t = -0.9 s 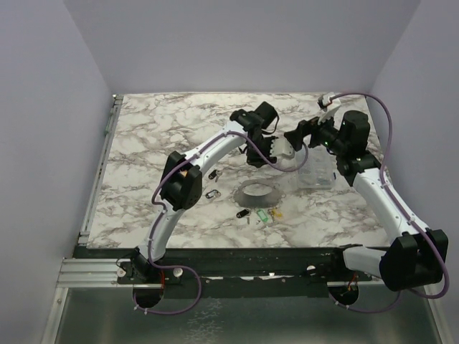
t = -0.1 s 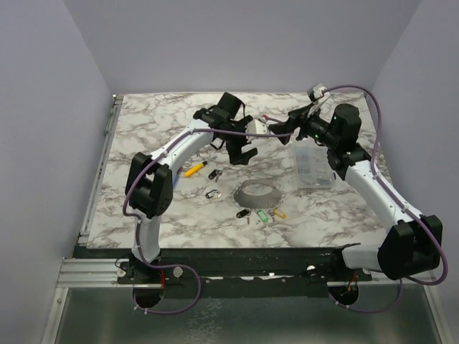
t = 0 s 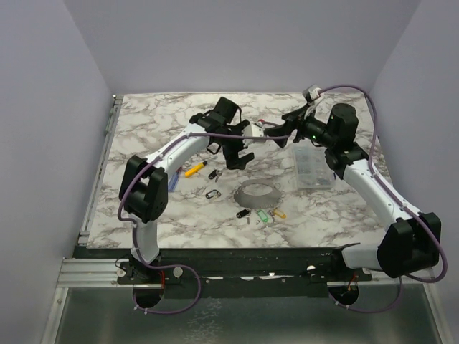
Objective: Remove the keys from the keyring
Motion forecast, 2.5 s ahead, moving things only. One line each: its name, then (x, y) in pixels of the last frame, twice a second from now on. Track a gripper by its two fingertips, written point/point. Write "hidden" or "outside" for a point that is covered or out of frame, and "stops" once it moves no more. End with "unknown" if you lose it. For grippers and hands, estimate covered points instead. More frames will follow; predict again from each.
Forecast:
robot's left gripper: (239, 144)/(243, 166) (236, 139)/(244, 162) (239, 143)/(247, 166) (228, 151)/(238, 173) (176, 124)/(195, 137) (142, 130)/(166, 136)
robot's right gripper: (269, 129)/(286, 116) (262, 131)/(272, 119) (266, 128)/(276, 117) (274, 109)/(288, 99) (309, 103)/(327, 98) (306, 147)/(324, 141)

